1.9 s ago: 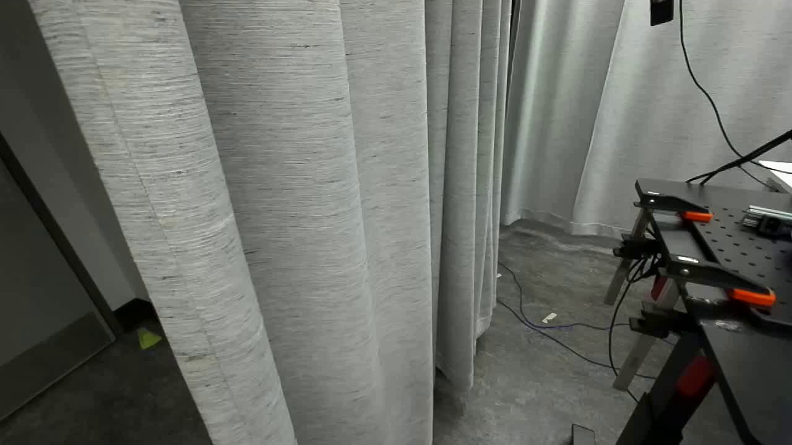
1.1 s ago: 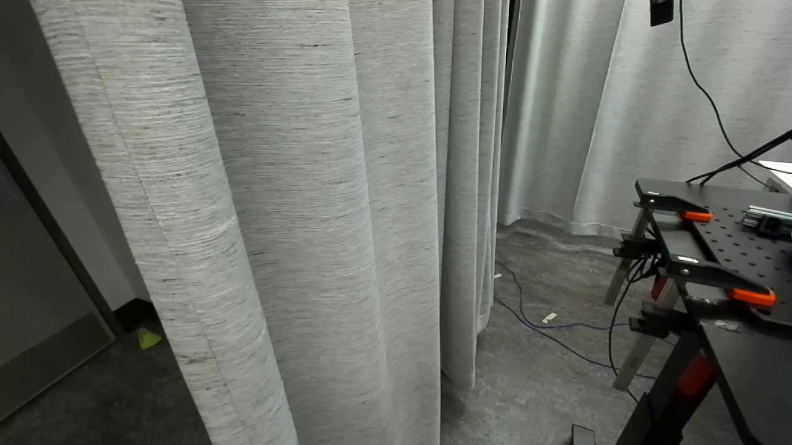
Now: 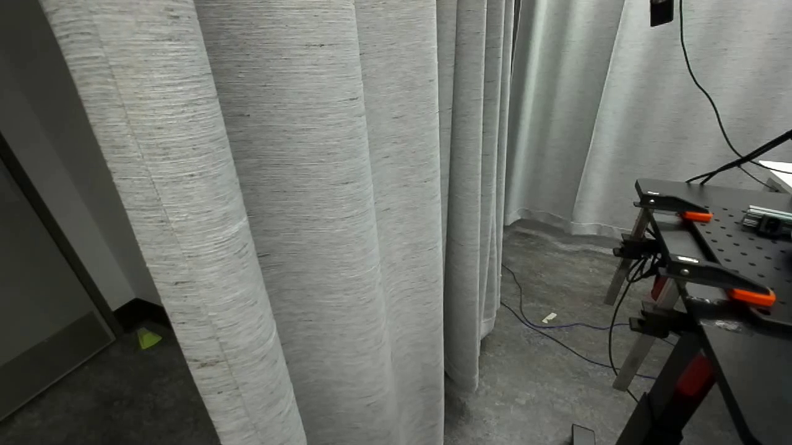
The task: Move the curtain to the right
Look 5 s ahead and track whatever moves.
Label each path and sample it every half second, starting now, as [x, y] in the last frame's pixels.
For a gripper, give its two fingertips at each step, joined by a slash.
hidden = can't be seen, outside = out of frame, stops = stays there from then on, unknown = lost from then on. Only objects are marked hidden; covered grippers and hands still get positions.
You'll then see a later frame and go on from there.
black robot gripper: [661, 23]/[660, 12] [645, 23]/[643, 12] [622, 23]/[611, 12] [626, 33]/[594, 14] [622, 39]/[578, 19] [617, 45]/[562, 24] [596, 48]/[534, 28] [539, 22]/[473, 16] outside outside outside

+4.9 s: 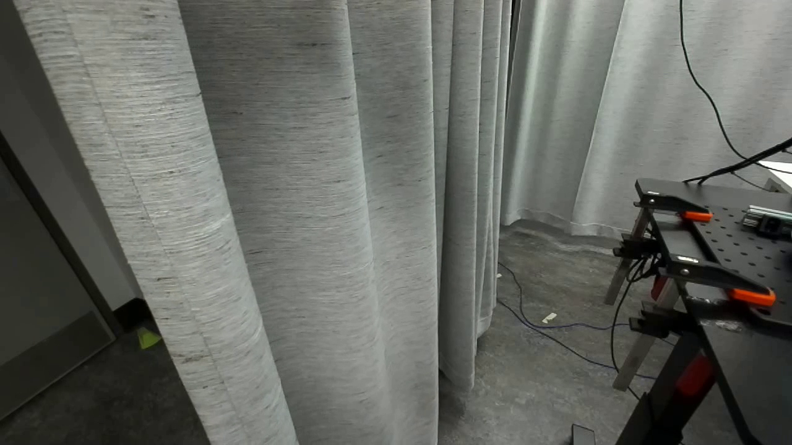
light grey curtain: [306, 204] [305, 204] [304, 204] [299, 204] [295, 204] [297, 204] [308, 204] [325, 204] [350, 204] [358, 204] [365, 204]

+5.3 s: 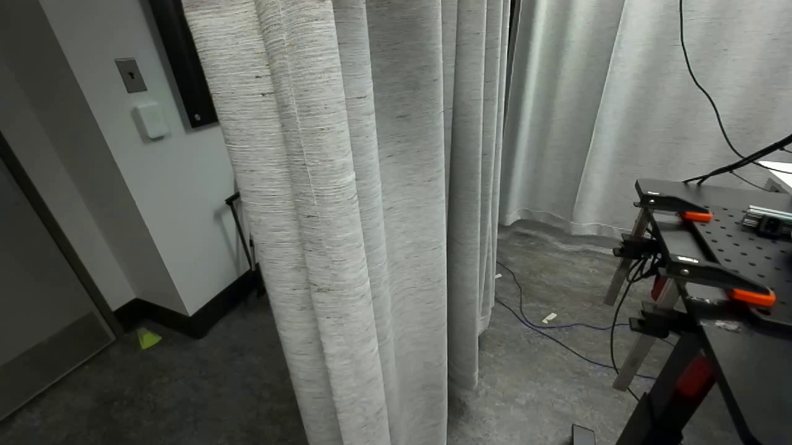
light grey curtain: [369, 204] [369, 204] [370, 204] [377, 205] [411, 210] [434, 212] [460, 198] [474, 190] [486, 183] stops

